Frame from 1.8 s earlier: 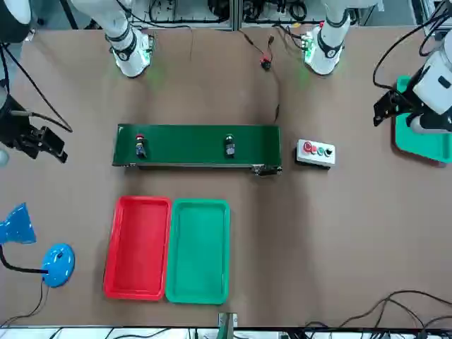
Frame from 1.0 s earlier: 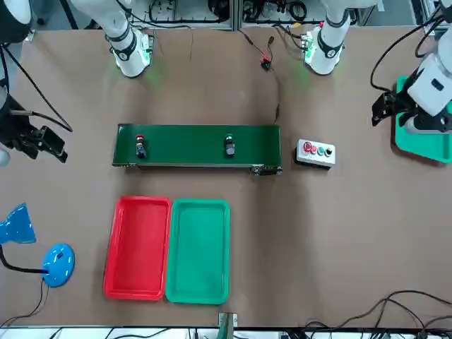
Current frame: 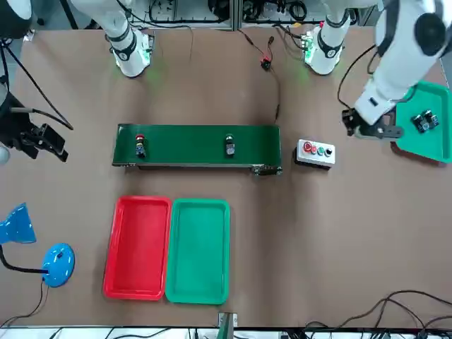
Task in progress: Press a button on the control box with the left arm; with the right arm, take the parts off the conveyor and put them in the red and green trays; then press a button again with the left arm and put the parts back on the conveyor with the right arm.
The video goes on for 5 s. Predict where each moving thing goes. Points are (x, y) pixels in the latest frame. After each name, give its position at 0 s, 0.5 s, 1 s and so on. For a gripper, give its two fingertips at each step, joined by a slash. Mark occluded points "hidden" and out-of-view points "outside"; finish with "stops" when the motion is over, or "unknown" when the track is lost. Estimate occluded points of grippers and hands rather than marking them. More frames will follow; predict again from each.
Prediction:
left gripper: (64, 161)/(67, 155) (63, 161)/(66, 155) (62, 161)/(66, 155) (62, 161)/(66, 155) (62, 161)/(66, 155) (62, 161)/(66, 155) (62, 161)/(66, 155) (68, 157)/(71, 151) (102, 163)/(104, 155) (132, 166)/(133, 155) (142, 156)/(141, 143)
right gripper: (347, 134)/(350, 136) (333, 141)/(335, 142) (321, 145)/(323, 147) (315, 147)/(318, 148) (313, 148)/(316, 150) (313, 150)/(315, 151) (315, 148)/(317, 149) (355, 155)/(357, 157) (380, 139)/(382, 140) (397, 126)/(399, 127) (382, 130)/(385, 132)

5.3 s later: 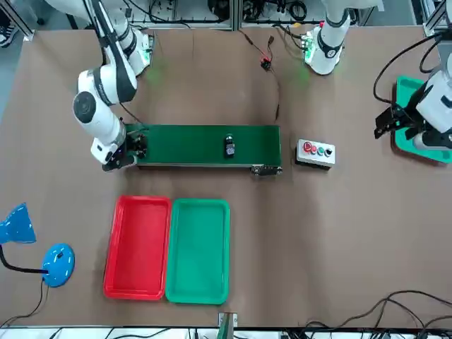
red-capped push-button part: (141, 146) (141, 146) (141, 146) (140, 146) (137, 153) (128, 191) (130, 221) (131, 226) (133, 229) stops
left gripper: (143, 154)/(143, 141) (145, 152)/(144, 141) (144, 150)/(143, 143) (143, 150)/(143, 142) (140, 158)/(139, 150) (130, 198)/(130, 189) (133, 228)/(133, 219) (133, 233)/(133, 224) (138, 232)/(139, 223) (156, 218)/(157, 208) (174, 204)/(175, 192)

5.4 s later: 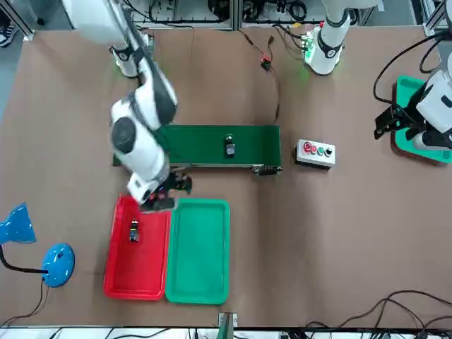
left gripper: (188, 193)/(189, 180) (207, 167)/(213, 158) (226, 141)/(237, 136) (226, 144)/(240, 141) (226, 147)/(238, 145) (225, 148)/(237, 147) (213, 171)/(225, 171) (189, 213)/(200, 214) (186, 224)/(197, 225) (182, 230)/(193, 231) (181, 231)/(192, 232)

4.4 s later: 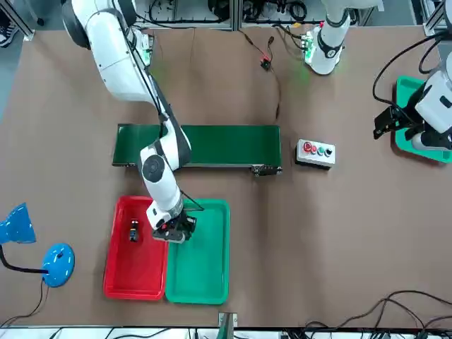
left gripper: (182, 230)/(193, 230) (182, 231)/(192, 232) (180, 231)/(194, 232) (179, 231)/(193, 232) (164, 237)/(170, 246) (95, 223)/(100, 213) (44, 170)/(49, 164) (44, 162)/(49, 155) (46, 160)/(49, 154) stops
right gripper: (374, 137)/(376, 138) (374, 137)/(376, 138) (371, 136)/(374, 138) (371, 136)/(374, 137) (372, 136)/(374, 137) (374, 132)/(376, 133) (375, 131)/(377, 133) (375, 133)/(377, 134) (359, 141)/(361, 142) (335, 144)/(337, 146) (325, 148)/(327, 149)

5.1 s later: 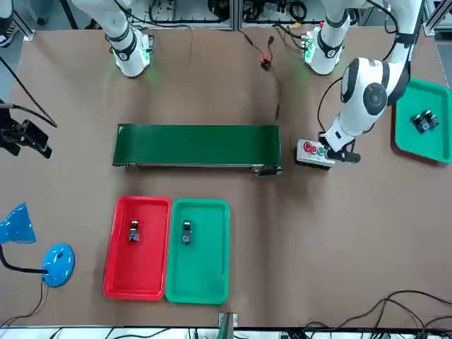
left gripper: (48, 158)/(52, 152) (48, 158)/(52, 151) (48, 157)/(52, 151) (49, 157)/(52, 151) (53, 157)/(56, 151) (64, 164)/(67, 157) (100, 195)/(100, 187) (121, 220)/(122, 210) (128, 227)/(128, 216) (134, 233)/(134, 221) (139, 238)/(138, 226)
right gripper: (324, 148)/(326, 150) (322, 149)/(324, 151) (320, 150)/(322, 152) (320, 150)/(322, 152) (324, 150)/(326, 152) (349, 161)/(352, 163) (372, 148)/(374, 149) (375, 133)/(377, 135) (374, 135)/(376, 137) (373, 137)/(375, 139) (372, 139)/(374, 141)

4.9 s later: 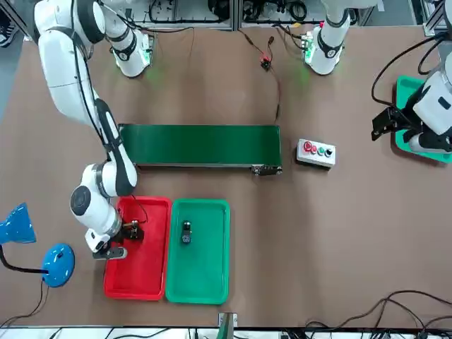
red-capped push-button part: (134, 230) (134, 230) (133, 225) (127, 210) (118, 180) (121, 154) (129, 146) (133, 147) stops
left gripper: (139, 239)/(138, 225) (138, 235)/(138, 227) (135, 230)/(135, 222) (130, 216)/(130, 207) (121, 186)/(120, 177) (124, 159)/(124, 150) (133, 151)/(133, 142) (135, 151)/(135, 143) (138, 153)/(138, 145) (140, 155)/(140, 142) (146, 162)/(145, 149)

